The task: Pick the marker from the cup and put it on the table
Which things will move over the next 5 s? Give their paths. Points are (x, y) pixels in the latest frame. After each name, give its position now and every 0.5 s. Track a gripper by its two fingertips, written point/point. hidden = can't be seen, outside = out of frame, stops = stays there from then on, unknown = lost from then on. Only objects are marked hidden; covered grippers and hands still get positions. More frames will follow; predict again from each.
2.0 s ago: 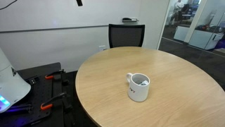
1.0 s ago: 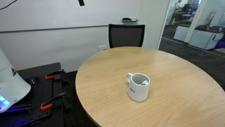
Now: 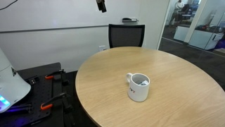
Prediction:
gripper: (103, 10)/(105, 12) (113, 17)/(116, 17) (121, 31)/(127, 28) (126, 47)/(135, 42) (128, 47)/(137, 42) (126, 53)/(136, 48) (128, 62)/(139, 56) (132, 71)/(141, 65) (135, 74)/(142, 70) (136, 77)/(143, 73) (138, 77)/(144, 73)

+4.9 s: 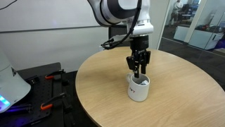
marker with green cap: (140, 87) (140, 87) (140, 87) (140, 87) (140, 87) (140, 87) (140, 88) (140, 88) (140, 88) (142, 87) (144, 81)
gripper: (137, 77)/(143, 73) (139, 78)/(144, 74) (140, 78)/(145, 75) (141, 80)/(146, 76) (139, 82)/(144, 78) (137, 84)/(143, 80) (137, 85)/(143, 81) (139, 86)/(145, 82) (142, 87)/(146, 84) (144, 85)/(146, 83) (148, 80)/(150, 78)

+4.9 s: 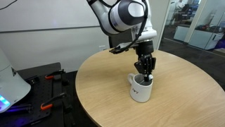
marker with green cap: (144, 83) (147, 71) (144, 58) (143, 49) (145, 49) (147, 49) (145, 54) (142, 61) (140, 67) (139, 73) (138, 77)
gripper: (148, 81)/(150, 80) (150, 70)/(153, 68) (150, 54)/(153, 53) (146, 46)/(147, 45) (146, 48)/(148, 47) (150, 49)/(152, 47) (153, 49)/(154, 48) (148, 59)/(149, 58) (144, 66)/(145, 66) (143, 67)/(145, 65) (146, 61)/(149, 58)

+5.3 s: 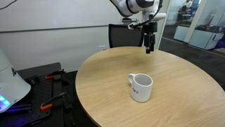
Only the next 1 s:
gripper: (149, 54)/(152, 51) (150, 47)/(153, 44) (148, 42)/(152, 39)

